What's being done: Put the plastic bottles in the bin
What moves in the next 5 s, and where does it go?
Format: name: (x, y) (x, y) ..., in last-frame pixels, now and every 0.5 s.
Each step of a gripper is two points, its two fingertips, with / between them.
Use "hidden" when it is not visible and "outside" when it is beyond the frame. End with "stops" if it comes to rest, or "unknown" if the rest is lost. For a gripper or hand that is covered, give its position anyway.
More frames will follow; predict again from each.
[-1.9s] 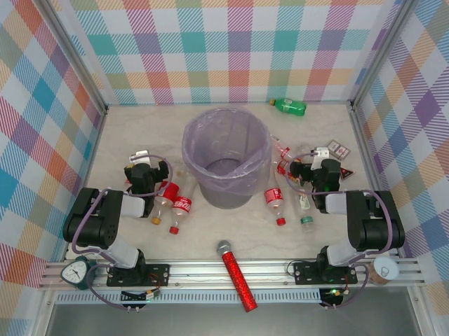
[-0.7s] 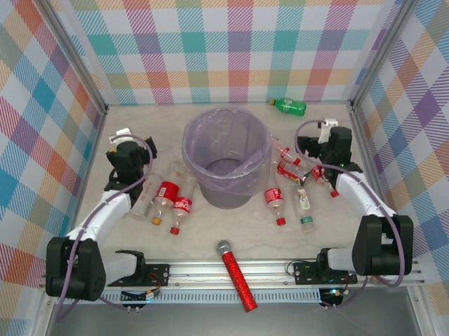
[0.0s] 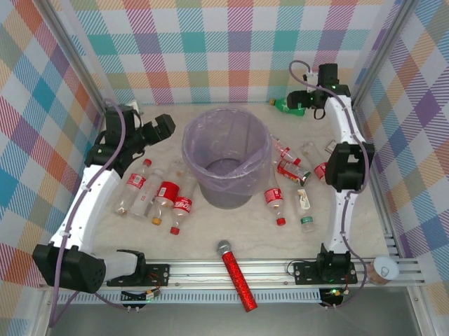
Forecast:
green bottle: (289, 106) (289, 106) (289, 106) (284, 105) (274, 109) (266, 113) (262, 115) (257, 116) (251, 117) stops
robot's left gripper: (147, 133)/(170, 123) (147, 145)/(168, 132) (146, 147)/(166, 134) (147, 148)/(167, 134) (147, 147)/(168, 133) (149, 148)/(169, 134) (148, 146)/(168, 132) (155, 142)/(175, 129) (174, 126)/(194, 118) (191, 126)/(208, 117) (223, 126)/(240, 118)
robot's right gripper: (292, 103)/(314, 101) (292, 100)/(310, 105) (289, 103)/(306, 111) (285, 106)/(302, 113) (264, 120)/(281, 122) (271, 111)/(290, 110) (255, 121)/(271, 122) (240, 116)/(256, 119) (254, 104)/(270, 111) (263, 107)/(280, 115) (264, 108)/(282, 117)

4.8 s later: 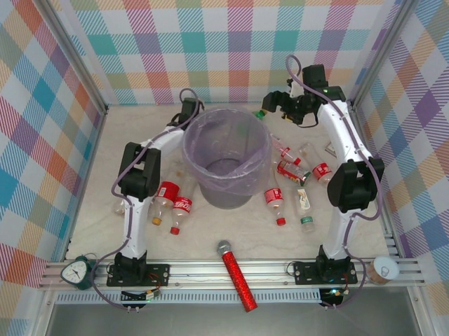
green bottle: (252, 120) (251, 118) (248, 118) (247, 118) (248, 118) (250, 119) (252, 121) (252, 122) (252, 122) (257, 114) (273, 84)
bin with purple liner: (227, 157) (243, 159) (245, 160) (245, 160) (245, 159) (241, 157) (222, 151) stops
red-capped cola bottle: (319, 169) (324, 167) (329, 165) stops
red-capped cola bottle: (273, 193) (283, 194) (282, 195) (282, 195) (283, 195) (284, 195) (279, 195) (276, 195) (278, 195) stops
red snack can: (293, 172) (299, 172) (301, 170) (301, 168) (303, 167) (303, 167) (300, 167) (300, 167) hidden (300, 167) (301, 167)
robot's left gripper: (208, 126)/(224, 117) (231, 121)/(248, 114) (196, 125)/(212, 114) (197, 97)/(222, 95) (204, 140)/(223, 142) (197, 142)/(200, 142) (181, 139)/(184, 139) (180, 140)/(183, 139) (182, 139)/(185, 138) (183, 138)/(186, 138) (187, 136)/(190, 136)
robot's right gripper: (263, 108)/(281, 117) (263, 107)/(280, 115) (263, 101)/(281, 109) (272, 102)/(290, 110) (270, 103)/(288, 111) (260, 107)/(278, 113) (249, 116)/(268, 122) (245, 113)/(262, 123) (242, 118)/(256, 126) (251, 120)/(262, 125) (266, 94)/(277, 99)

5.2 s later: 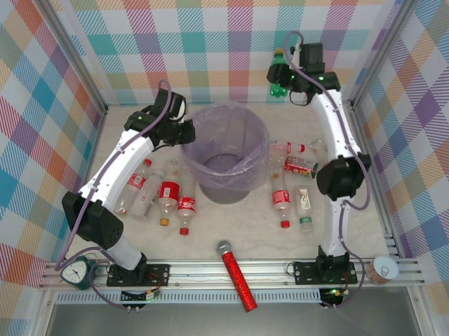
green bottle: (279, 74) (249, 95) (234, 140) (231, 162) (226, 175) stops
bin with purple liner: (225, 152) (227, 153) (229, 154) (230, 155) (229, 155) (229, 155) (228, 155) (228, 155) (229, 155) (231, 155) (235, 155)
clear bottle with green and white label: (304, 208) (304, 208) (304, 208) (304, 208) (304, 208) (304, 208) (304, 208) (304, 208) (306, 201) (310, 188) (303, 131)
robot's left gripper: (188, 136)/(191, 135) (193, 134)/(196, 134) (199, 133)/(202, 133) (199, 132)/(201, 132) (199, 132)/(201, 132) (198, 132)/(201, 132) (197, 132)/(199, 132) (197, 132)/(200, 133) (197, 132)/(200, 133) (201, 131)/(204, 132) (202, 131)/(210, 132)
robot's right gripper: (270, 75)/(281, 79) (238, 104)/(251, 102) (226, 144)/(238, 140) (226, 162)/(242, 156) (221, 151)/(241, 143) (275, 114)/(300, 112) (294, 178)/(317, 184) (293, 193)/(312, 199) (297, 195)/(311, 199) (305, 172)/(319, 175) (309, 108)/(322, 111)

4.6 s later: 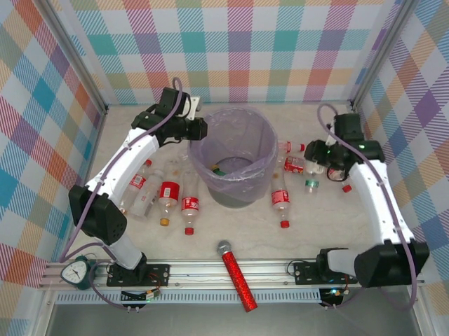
clear bottle with green and white label: (314, 168) (298, 117) (251, 136) (237, 160) (237, 169) stops
robot's right gripper: (309, 154)/(322, 159) (292, 98)/(305, 99) (226, 124)/(238, 121) (228, 158)/(238, 155) (226, 160)/(241, 156) (231, 141)/(248, 135) (297, 111)/(319, 112) (310, 141)/(332, 143) (314, 145)/(336, 149) (312, 152)/(330, 155) (315, 151)/(326, 153)

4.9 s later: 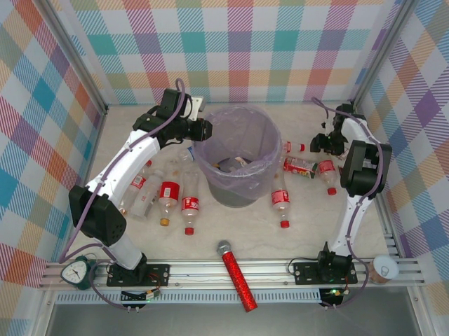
red-capped cola bottle: (326, 165) (308, 141) (291, 117) (272, 115) (250, 138) (234, 158) (233, 166) (232, 174) stops
robot's right gripper: (314, 152)/(327, 154) (320, 143)/(330, 144) (324, 100)/(335, 102) (239, 85)/(248, 81) (214, 126)/(222, 122) (219, 145)/(228, 140) (220, 154)/(233, 147) (225, 143)/(241, 135) (273, 116)/(296, 110) (302, 134)/(326, 135) (283, 160)/(300, 161)

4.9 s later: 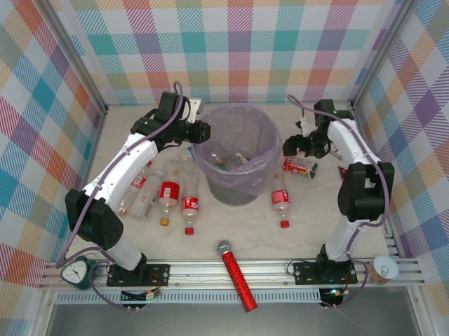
red-capped cola bottle: (280, 195) (281, 195) (281, 195) (286, 191) (308, 138) (286, 98) (248, 114) (240, 143) (241, 153) stops
red snack can: (300, 167) hidden hidden (300, 158) stops
robot's right gripper: (286, 155)/(304, 156) (272, 168)/(287, 172) (270, 173)/(282, 176) (278, 166)/(289, 169) (303, 113)/(317, 114) (297, 59)/(311, 57) (227, 97)/(238, 93) (223, 138)/(233, 133) (221, 140)/(236, 132) (219, 136)/(237, 126) (239, 110)/(259, 91)

